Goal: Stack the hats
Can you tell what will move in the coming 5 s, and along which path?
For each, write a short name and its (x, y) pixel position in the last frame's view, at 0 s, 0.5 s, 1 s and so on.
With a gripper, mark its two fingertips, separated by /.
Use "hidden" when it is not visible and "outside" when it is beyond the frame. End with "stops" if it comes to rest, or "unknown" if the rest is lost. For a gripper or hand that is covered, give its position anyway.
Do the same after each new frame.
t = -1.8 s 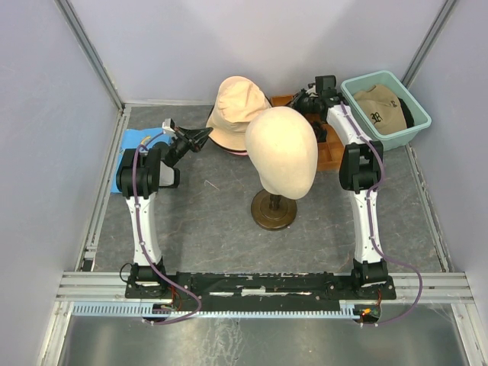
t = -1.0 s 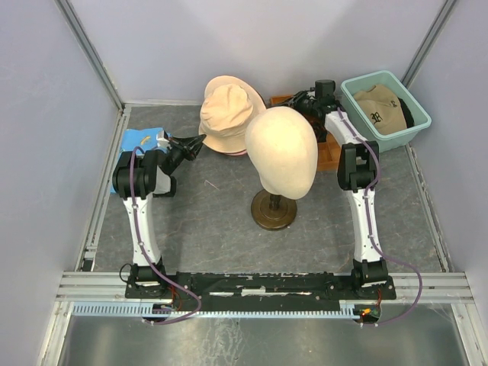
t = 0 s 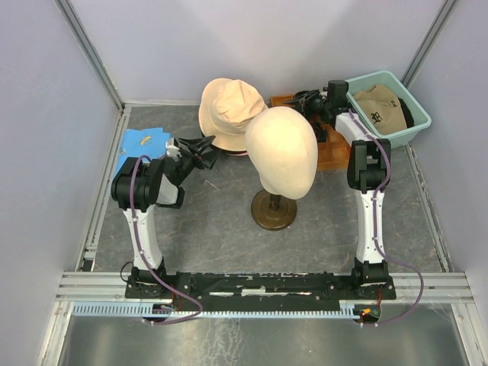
robot's left gripper: (219, 148)/(213, 136) (195, 137)/(187, 125) (195, 93)/(193, 84) (198, 100)/(198, 89) (205, 101)/(205, 92) (207, 98)/(206, 95) (208, 106)/(208, 106) (207, 117)/(207, 117) (209, 122)/(209, 122) (205, 126)/(205, 126) (201, 130)/(201, 130)
robot's right gripper: (285, 104)/(286, 109) (286, 105)/(286, 110) (291, 103)/(291, 108) (297, 99)/(297, 104) (297, 99)/(297, 104) (297, 101)/(297, 105) (298, 101)/(298, 106) (297, 99)/(297, 104) (295, 99)/(295, 104) (291, 102)/(291, 108) (280, 109)/(280, 116)

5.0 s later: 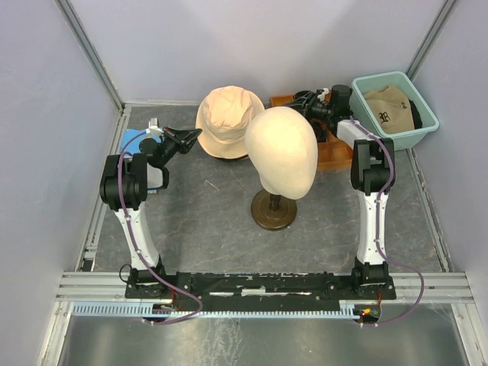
robot's right gripper: (282, 108)/(282, 115) (263, 104)/(264, 113) (265, 114)/(267, 123) (269, 117)/(271, 126) (269, 106)/(271, 116) (262, 106)/(264, 116) (264, 104)/(265, 114) (264, 104)/(266, 114) (259, 106)/(261, 116) (261, 118)/(262, 119) (270, 111)/(270, 116)

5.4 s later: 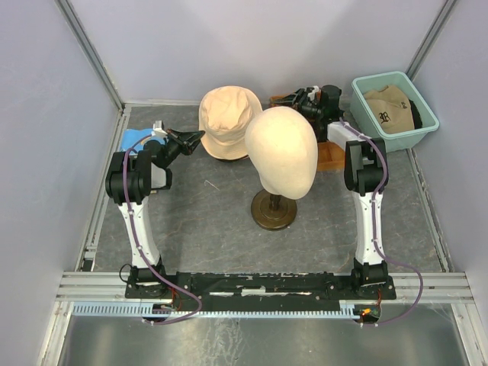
robot's right gripper: (271, 104)/(271, 114) (262, 101)/(262, 111) (262, 96)/(261, 106) (261, 100)/(260, 110) (262, 104)/(261, 114) (263, 106)/(262, 116) (261, 112)/(260, 119) (259, 120)/(259, 120) (269, 126)/(269, 126) (271, 128)/(271, 128) (271, 131)/(271, 131)

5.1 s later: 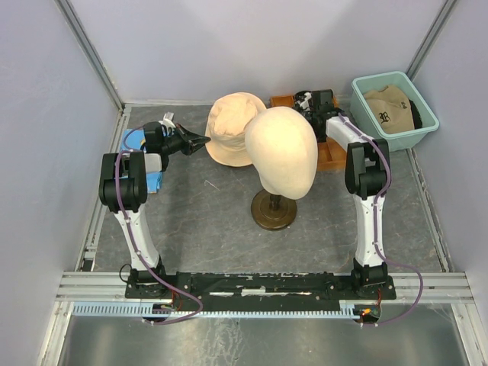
peach bucket hat: (236, 129) (236, 129) (236, 127) (236, 127) (236, 127) (236, 126) (240, 119) (244, 111) (241, 105) (236, 101) (236, 101)
robot's left gripper: (209, 141)/(209, 141) (208, 140)/(208, 140) (206, 143)/(207, 140) (197, 151)/(205, 136) (194, 145)/(194, 145) (228, 161)/(228, 161) (254, 148)/(254, 148) (256, 132)/(256, 132) (249, 123)/(249, 123) (233, 119)/(233, 119) (234, 117)/(234, 116)
robot's right gripper: (271, 131)/(271, 131) (270, 131)/(270, 131) (272, 133)/(273, 135) (276, 125)/(278, 133) (296, 112)/(297, 120) (300, 113)/(302, 121) (311, 113)/(312, 121) (314, 111)/(314, 120) (314, 106)/(313, 115) (318, 91)/(316, 100) (322, 74)/(321, 83)

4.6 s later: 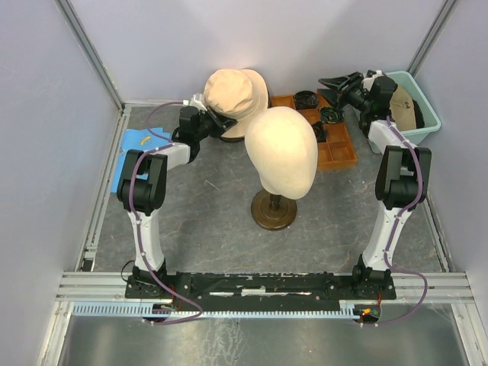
tan baseball cap: (392, 109) (392, 109) (392, 109) (392, 109) (390, 107) (389, 105) (379, 103) (369, 101) (361, 79) (355, 49) (323, 81)
teal plastic bin: (396, 111) (396, 111) (396, 111) (396, 111) (395, 110) (394, 109) (384, 109) (373, 110) stops
black cap: (401, 114) (401, 114) hidden hidden hidden hidden hidden (371, 111) stops
robot's left gripper: (236, 121)/(236, 121) (231, 111)/(232, 111) (196, 113)/(203, 106) (200, 110)/(208, 103) (216, 109)/(223, 103) (218, 106)/(225, 100) (220, 105)/(227, 100) (218, 106)/(225, 101) (204, 110)/(211, 106) (204, 112)/(211, 108) (209, 125)/(215, 121)
robot's right gripper: (320, 82)/(319, 91) (323, 71)/(323, 80) (357, 82)/(367, 92) (376, 106)/(391, 117) (382, 106)/(401, 120) (377, 107)/(394, 121) (380, 110)/(386, 115) (361, 109)/(361, 109) (376, 55)/(376, 55) (378, 39)/(378, 39) (360, 62)/(360, 62)

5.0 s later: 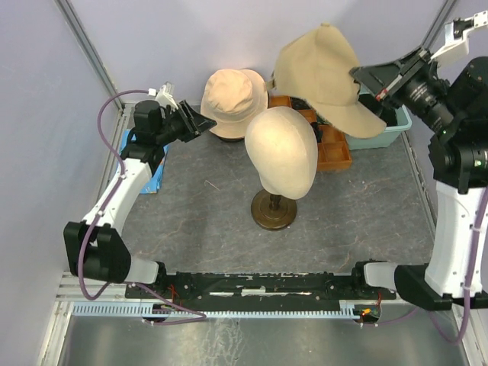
tan baseball cap: (324, 81) (288, 102) (283, 117) (287, 126) (289, 131) (290, 135) (293, 138) (295, 141) stops
robot's left gripper: (208, 126)/(215, 122) (205, 127)/(212, 124) (206, 127)/(213, 124) (207, 130)/(213, 127) (207, 131)/(213, 128) (207, 134)/(214, 131) (208, 136)/(214, 133) (210, 138)/(216, 135) (220, 119)/(226, 114) (252, 115)/(258, 113) (252, 119)/(258, 117)
robot's right gripper: (355, 69)/(355, 69) (301, 87)/(301, 87) (301, 99)/(301, 99) (298, 110)/(298, 110) (305, 120)/(305, 120) (303, 121)/(303, 121) (305, 129)/(313, 128) (303, 130)/(322, 127) (334, 126)/(361, 124) (353, 155)/(380, 155) (352, 179)/(371, 190)

